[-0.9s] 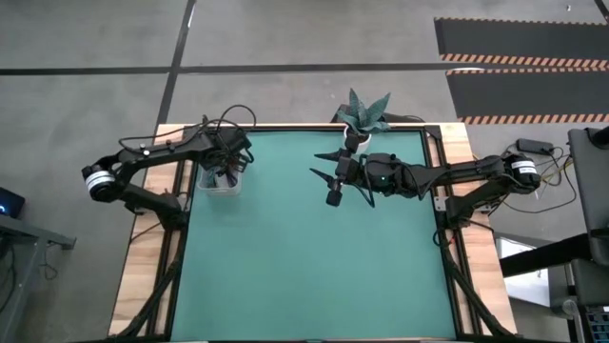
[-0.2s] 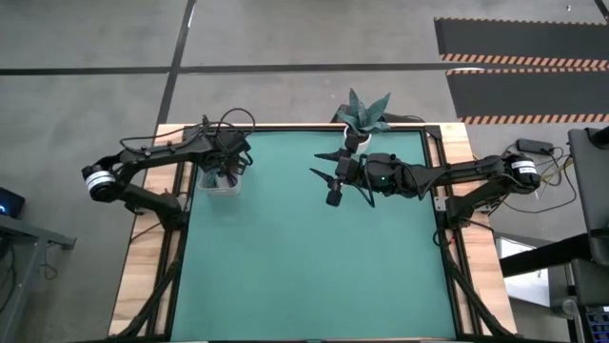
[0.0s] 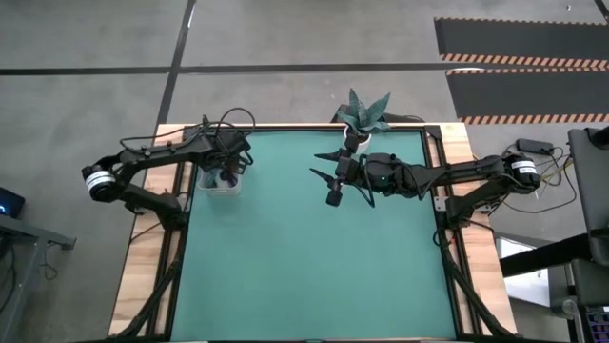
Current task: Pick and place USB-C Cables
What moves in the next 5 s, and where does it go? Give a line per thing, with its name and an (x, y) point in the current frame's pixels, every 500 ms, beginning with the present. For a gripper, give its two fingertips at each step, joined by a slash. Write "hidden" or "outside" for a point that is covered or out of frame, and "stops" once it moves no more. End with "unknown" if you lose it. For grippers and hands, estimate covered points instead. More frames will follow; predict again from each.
robot's left gripper: (222, 154)/(226, 156) (224, 156)/(230, 160) (231, 165)/(237, 169) (234, 167)/(239, 171) (239, 198)/(239, 198) (242, 208)/(242, 208) (241, 220)/(241, 220) stops
robot's right gripper: (310, 168)/(314, 156) (310, 168)/(314, 156) (310, 168)/(314, 156) (311, 169)/(314, 157) (313, 171)/(315, 161) (315, 170)/(315, 166) (320, 178)/(320, 176) (335, 183)/(335, 181) (359, 186)/(359, 185) (373, 187)/(373, 185) (378, 183)/(379, 181)

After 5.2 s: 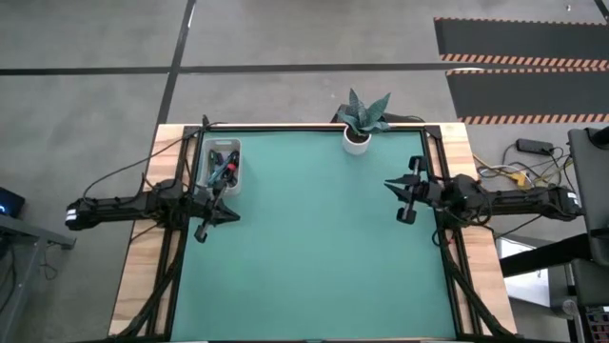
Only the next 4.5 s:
robot's right gripper: (384, 183)/(384, 182) (392, 189)/(392, 188) (396, 187)/(396, 185) stops

